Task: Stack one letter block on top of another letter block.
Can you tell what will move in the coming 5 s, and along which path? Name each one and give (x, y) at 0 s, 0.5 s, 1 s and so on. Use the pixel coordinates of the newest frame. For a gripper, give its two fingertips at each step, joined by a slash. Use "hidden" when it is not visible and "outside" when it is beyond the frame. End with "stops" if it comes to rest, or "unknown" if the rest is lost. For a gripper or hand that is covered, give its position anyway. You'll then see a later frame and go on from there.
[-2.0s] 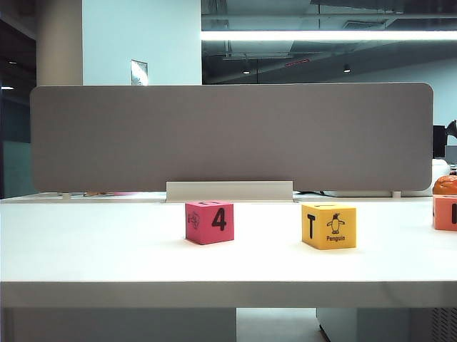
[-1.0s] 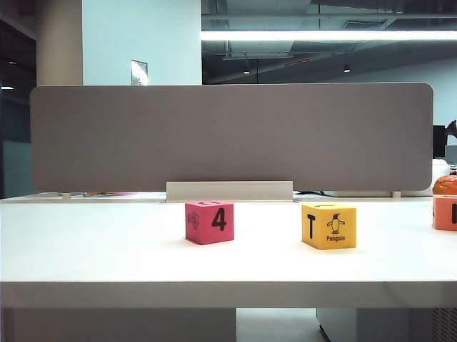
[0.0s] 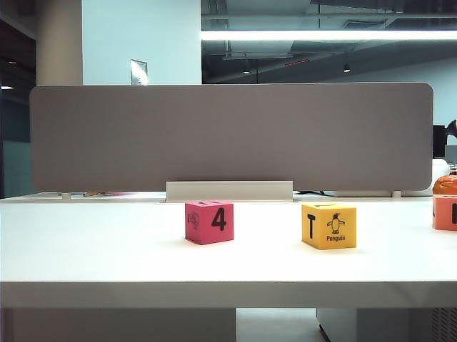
yellow penguin letter block: (329, 226) (329, 226) (329, 226) (329, 226) (329, 226) (329, 226) (329, 226) (325, 226) (316, 214) (274, 168) (229, 160)
robot's right gripper: outside outside outside (435, 79)/(448, 85) (328, 120)/(366, 138) (282, 157)/(327, 168) (299, 208)/(346, 207) (299, 220)/(344, 218) (303, 204)/(327, 205) (262, 153)/(284, 155) (209, 150)/(233, 152)

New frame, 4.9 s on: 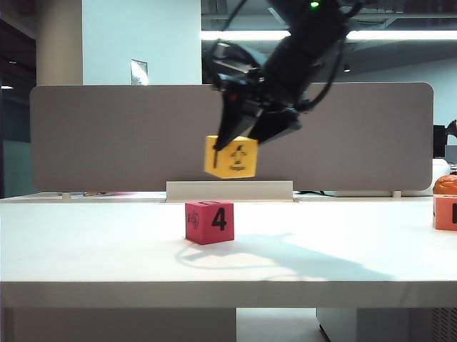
yellow penguin letter block: (231, 157) (222, 173) (213, 179) (207, 174) (207, 183) stops
robot's right gripper: (220, 147)/(243, 149) (203, 169)/(228, 170) (192, 168)/(220, 169) (190, 166)/(219, 168) (190, 177)/(218, 177) (184, 178)/(225, 178) (188, 158)/(232, 159) (259, 97)/(261, 97) (331, 85)/(332, 85) (401, 67)/(403, 68) (441, 78)/(443, 78)

